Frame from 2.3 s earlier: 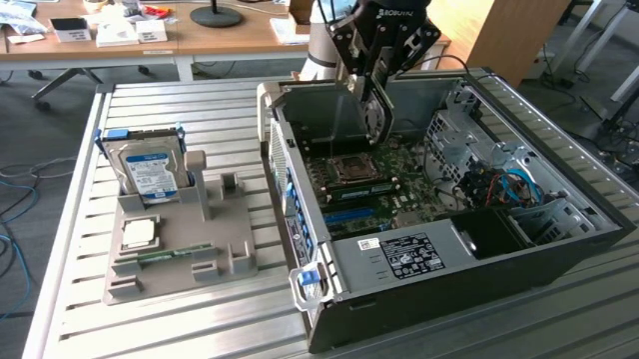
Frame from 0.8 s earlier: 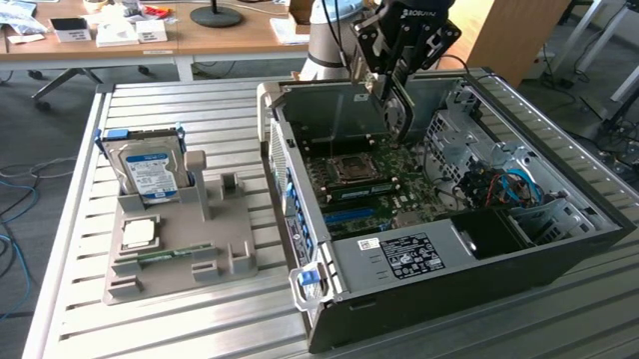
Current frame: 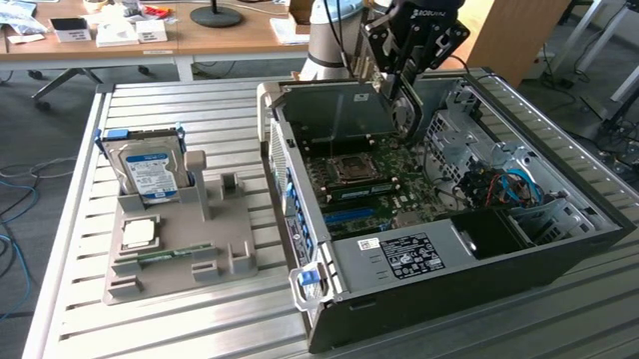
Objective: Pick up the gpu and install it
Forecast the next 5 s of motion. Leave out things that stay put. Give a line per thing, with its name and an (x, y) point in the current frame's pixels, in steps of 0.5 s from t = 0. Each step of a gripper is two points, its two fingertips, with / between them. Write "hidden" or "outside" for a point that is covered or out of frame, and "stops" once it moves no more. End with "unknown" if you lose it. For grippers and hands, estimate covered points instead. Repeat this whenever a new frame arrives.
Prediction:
green graphics card with black fan: (398, 97) (404, 96) (408, 96) (414, 95) (418, 95) (422, 94) (425, 94) (429, 93) (432, 92) (436, 92) (442, 91)
gripper: (401, 92)/(389, 93) (405, 92)/(394, 93) (410, 91)/(398, 92) (417, 91)/(406, 92) (424, 90)/(413, 91) (429, 89)/(418, 90) (429, 89)/(418, 90) (432, 89)/(421, 90) (436, 89)/(425, 90) (440, 88)/(429, 89) (445, 88)/(434, 89)

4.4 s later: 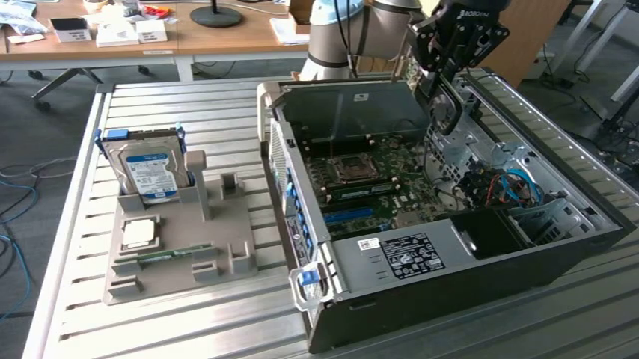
green graphics card with black fan: (435, 92) (441, 91) (446, 90) (451, 90) (456, 89) (462, 89) (468, 89) (473, 89) (476, 90) stops
gripper: (439, 88)/(428, 89) (443, 88)/(433, 89) (450, 88)/(439, 88) (457, 87)/(446, 88) (464, 86)/(453, 87) (469, 86)/(459, 87) (476, 85)/(466, 86) (481, 85)/(471, 86) (483, 85)/(473, 86) stops

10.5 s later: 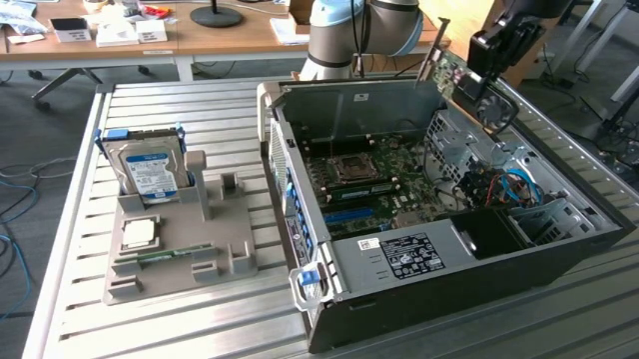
green graphics card with black fan: (472, 89) (469, 89) (467, 88) (466, 88) (464, 88) (462, 89) (461, 90) stops

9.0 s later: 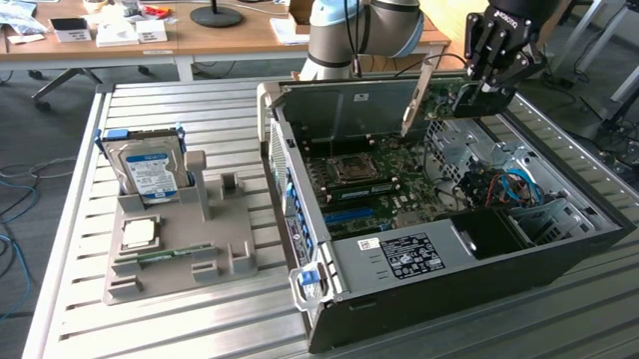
green graphics card with black fan: (460, 96) (460, 96) (460, 96) (459, 96) (459, 96) (456, 96) (451, 98) (444, 100) (442, 100) stops
gripper: (472, 92)/(478, 99) (471, 92)/(477, 100) (471, 92)/(477, 100) (471, 92)/(477, 100) (471, 92)/(477, 100) (469, 93)/(475, 100) (462, 94)/(468, 102) (455, 96)/(460, 103) (449, 97)/(455, 104) stops

